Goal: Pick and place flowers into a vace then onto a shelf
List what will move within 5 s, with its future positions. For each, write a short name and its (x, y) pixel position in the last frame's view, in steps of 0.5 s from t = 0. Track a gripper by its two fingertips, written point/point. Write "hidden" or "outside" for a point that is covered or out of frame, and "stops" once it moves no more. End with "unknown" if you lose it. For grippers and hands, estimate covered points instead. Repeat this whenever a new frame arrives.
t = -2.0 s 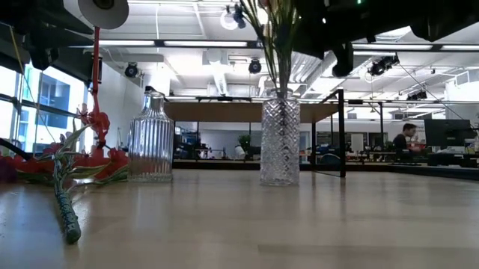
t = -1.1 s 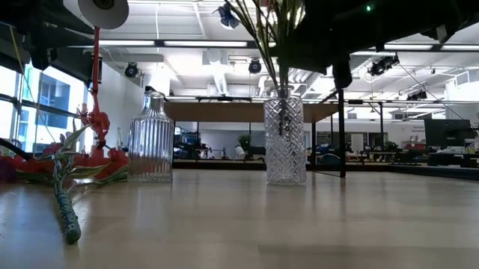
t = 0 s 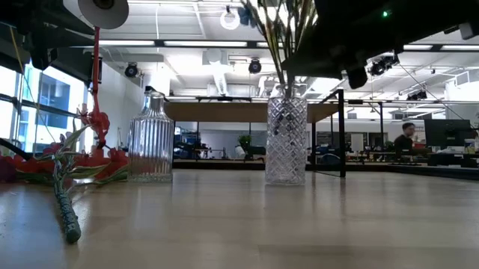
robot's left gripper: (93, 37)/(93, 24) (93, 37)/(93, 24) (94, 34)/(94, 21) (94, 35)/(94, 21) (94, 32)/(94, 18) (121, 46)/(121, 33) (173, 36)/(172, 21) (123, 54)/(120, 41) (112, 86)/(111, 80) (115, 81)/(112, 74) (108, 57)/(104, 44)
robot's right gripper: (281, 68)/(285, 72) (278, 66)/(281, 70) (281, 75)/(284, 78) (288, 90)/(290, 93) (298, 87)/(299, 89) (289, 80)/(291, 83) (296, 79)/(297, 81) (316, 76)/(316, 77) (315, 79)/(315, 85) (295, 90)/(296, 95) outside

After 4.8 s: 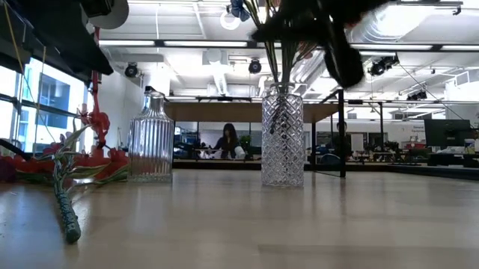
diamond-cut glass vase: (282, 137) (282, 137) (282, 137) (271, 136) (264, 136) stops
blue and pink flower bunch: (288, 43) (288, 43) (288, 43) (274, 42) (265, 42) stops
robot's left gripper: (109, 64)/(104, 53) (103, 62)/(98, 50) (101, 64)/(96, 53) (104, 65)/(101, 54) (102, 67)/(99, 56) (103, 67)/(99, 56) (103, 67)/(100, 56) (103, 67)/(100, 57) (105, 67)/(102, 57) (101, 67)/(97, 56) (100, 70)/(95, 61)
robot's right gripper: (250, 37)/(251, 39) (310, 45)/(323, 72) (324, 109)/(339, 118) (279, 109)/(297, 116) (272, 116)/(291, 122) (279, 119)/(297, 124) (285, 124)/(302, 128) (288, 126)/(304, 130) (280, 119)/(299, 131) (278, 118)/(293, 128) (273, 113)/(292, 122)

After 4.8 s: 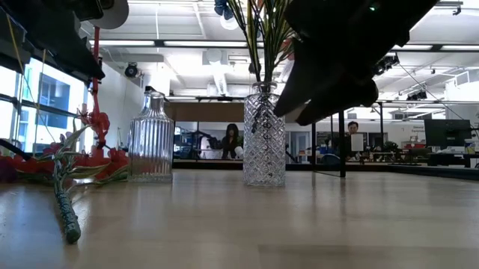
diamond-cut glass vase: (264, 136) (262, 136) (260, 137) (258, 137) (258, 137) (285, 137) (348, 137) (358, 139) (368, 139) (372, 139) (356, 140)
blue and pink flower bunch: (265, 42) (263, 42) (261, 42) (260, 42) (260, 43) (299, 42) (335, 43) (337, 44) (346, 45) (350, 46) (344, 46)
robot's right gripper: (276, 116)/(296, 126) (265, 117)/(288, 125) (246, 109)/(271, 119) (238, 125)/(265, 136) (241, 123)/(265, 132) (271, 125)/(297, 135) (336, 134)/(353, 131) (347, 142)/(365, 138) (355, 151)/(372, 145) (385, 148)/(396, 138) (351, 156)/(370, 153)

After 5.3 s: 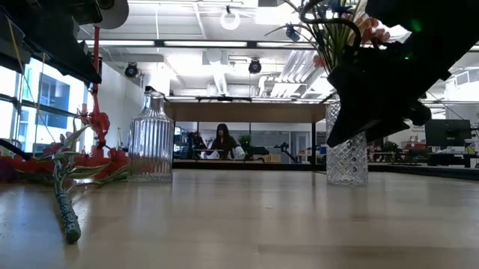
robot's left gripper: (97, 73)/(93, 64) (96, 74)/(92, 64) (97, 73)/(93, 64) (100, 72)/(97, 62) (109, 56)/(106, 43) (102, 56)/(95, 38) (48, 35)/(30, 9) outside (104, 5)/outside (114, 37)/(115, 1) (13, 22)/outside
robot's right gripper: (336, 159)/(356, 158) (352, 171)/(367, 164) (390, 193)/(413, 186) (396, 163)/(422, 178) (394, 161)/(429, 187) (440, 165)/outside outside/(467, 216) (337, 191)/(338, 171) (350, 202)/(332, 174) outside/(445, 180) outside

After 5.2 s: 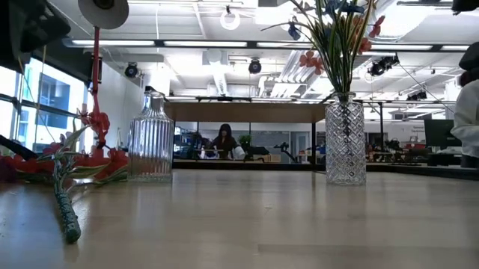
red flower bunch: (66, 169) (66, 169) (66, 169) (69, 168) (73, 162) (76, 154) (77, 77) (86, 28) (85, 25) (82, 30) hidden
robot's left gripper: outside (83, 90)/outside (86, 130)/(7, 133) (79, 176)/(10, 188) (96, 181)/(71, 185) (92, 163)/(84, 165) (113, 86)/(108, 86) (131, 9)/(127, 9) outside outside outside
robot's right gripper: outside outside outside/(456, 183) (472, 223)/(436, 189) (469, 224)/(437, 192) (471, 224)/(438, 192) (439, 209)/(417, 181) (406, 192)/(398, 170) (392, 185)/(391, 166) (431, 192)/(416, 172) outside

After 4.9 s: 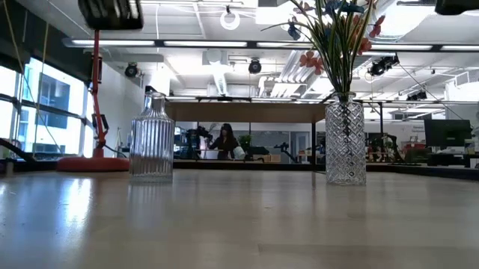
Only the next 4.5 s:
red flower bunch: hidden (127, 175) (82, 199) (82, 203) (82, 203) (76, 204) (84, 196) (71, 87) hidden hidden
purple flower bunch: hidden hidden (7, 171) (7, 171) (7, 171) (7, 171) (15, 167) (21, 165) (36, 161) (39, 159)
robot's left gripper: outside (59, 70)/(43, 39) outside outside outside outside outside outside outside outside
robot's right gripper: outside (395, 139)/(378, 151) (184, 80)/(203, 101) (66, 87)/(106, 109) (2, 218)/(73, 186) (53, 241)/(95, 230) (70, 225)/(73, 225) (56, 83)/(57, 83) outside outside

